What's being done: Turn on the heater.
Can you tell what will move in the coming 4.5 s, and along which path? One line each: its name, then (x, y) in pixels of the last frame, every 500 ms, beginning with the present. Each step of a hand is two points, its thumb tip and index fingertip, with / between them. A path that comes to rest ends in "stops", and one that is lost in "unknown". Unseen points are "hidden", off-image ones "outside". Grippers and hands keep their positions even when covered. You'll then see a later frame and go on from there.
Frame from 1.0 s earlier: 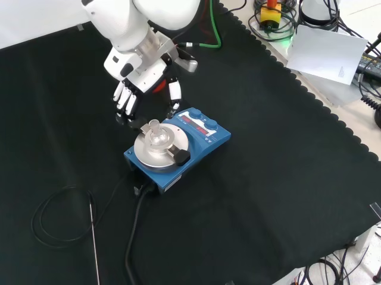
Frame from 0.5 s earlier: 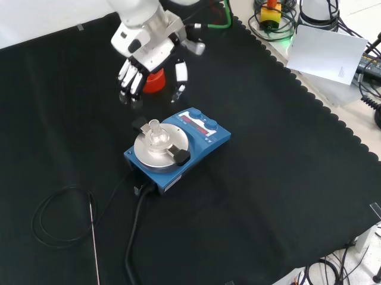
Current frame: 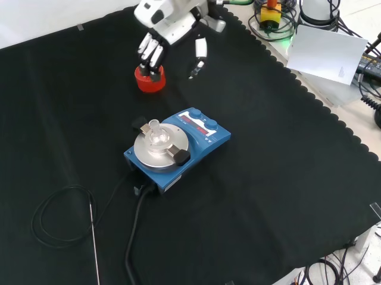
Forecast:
five-fingered robot hand: (190, 78)/(156, 78) (205, 78)/(171, 81) (219, 78)/(187, 84) (233, 78)/(202, 87) (238, 86)/(206, 101) (242, 93)/(209, 113) (243, 97)/(211, 119) (243, 99)/(211, 121) (241, 100)/(210, 122) (240, 101)/(208, 123)

